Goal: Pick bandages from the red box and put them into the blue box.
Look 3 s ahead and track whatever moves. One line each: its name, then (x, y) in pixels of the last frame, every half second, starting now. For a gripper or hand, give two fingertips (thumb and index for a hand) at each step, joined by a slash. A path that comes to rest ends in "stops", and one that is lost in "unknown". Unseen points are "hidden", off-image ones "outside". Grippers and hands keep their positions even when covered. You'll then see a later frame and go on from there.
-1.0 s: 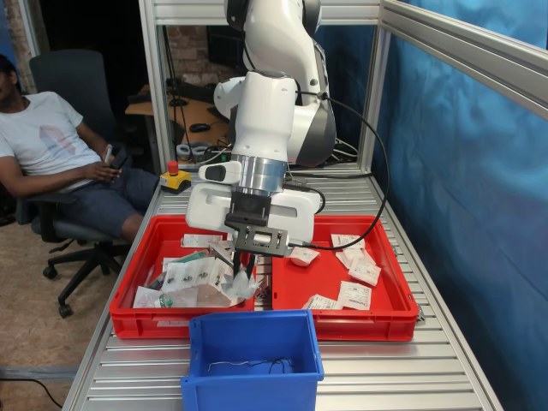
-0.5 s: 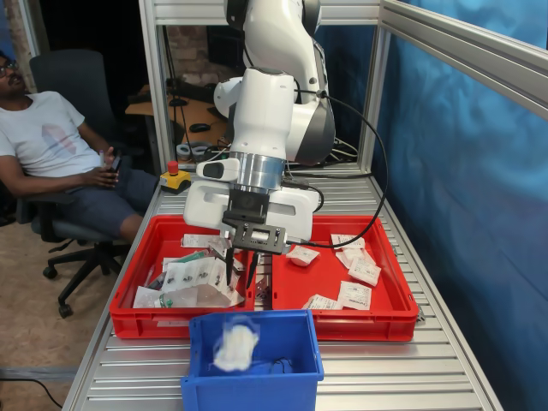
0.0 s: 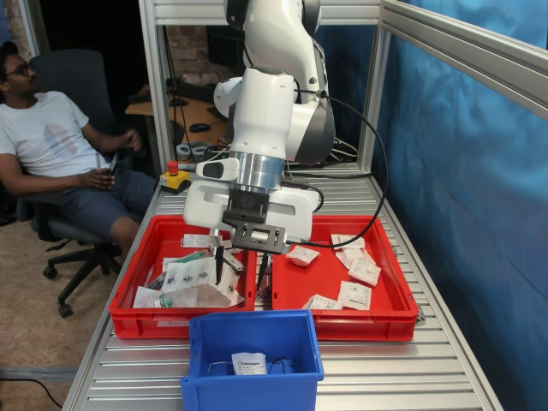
hand on the left: (109, 170)/(114, 177) (103, 174)/(107, 181) (98, 177)/(102, 187) (96, 178)/(100, 188) stops
hand on the right: (130, 137)/(139, 142) (191, 115)/(204, 112) (214, 122)/(227, 122) outside outside outside outside
gripper: (224, 273)/(254, 279) (217, 272)/(263, 281) (220, 255)/(265, 263) (222, 221)/(264, 225) (220, 208)/(260, 212) (215, 201)/(254, 205) (228, 200)/(267, 203)

